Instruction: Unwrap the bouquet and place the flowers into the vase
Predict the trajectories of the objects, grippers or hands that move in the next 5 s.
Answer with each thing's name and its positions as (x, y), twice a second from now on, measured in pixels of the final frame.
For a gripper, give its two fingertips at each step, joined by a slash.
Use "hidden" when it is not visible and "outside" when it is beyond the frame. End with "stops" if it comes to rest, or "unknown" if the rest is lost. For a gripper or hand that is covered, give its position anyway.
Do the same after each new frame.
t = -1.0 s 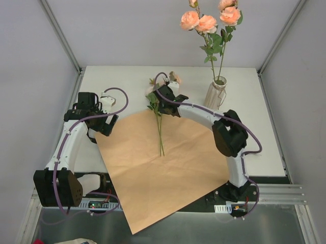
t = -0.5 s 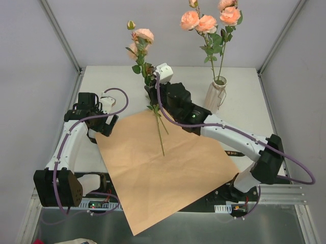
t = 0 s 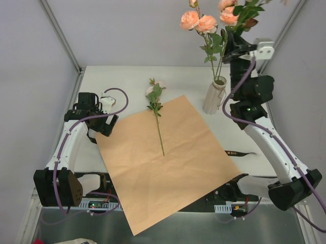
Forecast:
peach rose stem: (244, 23) (258, 23) (249, 30) (228, 56) (233, 55) stops
pale pink rose stem: (156, 104) (156, 104) (156, 104) (156, 104) (156, 104) (156, 104) (156, 104) (154, 97) (163, 48) (222, 29) (244, 24)
robot's right gripper: (230, 30)/(231, 30) (242, 35)/(243, 36) (235, 42)/(236, 43) (207, 63)/(222, 62) (156, 95)/(168, 89) (152, 117)/(161, 112) (154, 117)/(159, 115) (157, 115)/(157, 114) (166, 67)/(166, 67) (223, 44)/(224, 44) (237, 36)/(238, 36)

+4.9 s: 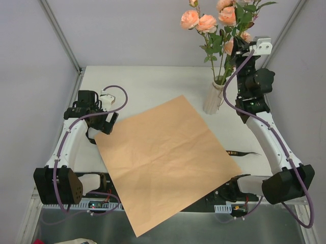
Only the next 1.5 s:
pale pink rose stem: (244, 24) (245, 26) (241, 43) (237, 61)
robot's right gripper: (237, 36)/(238, 36) (235, 35)/(235, 35) (219, 52)/(240, 51) (199, 92)/(218, 88)

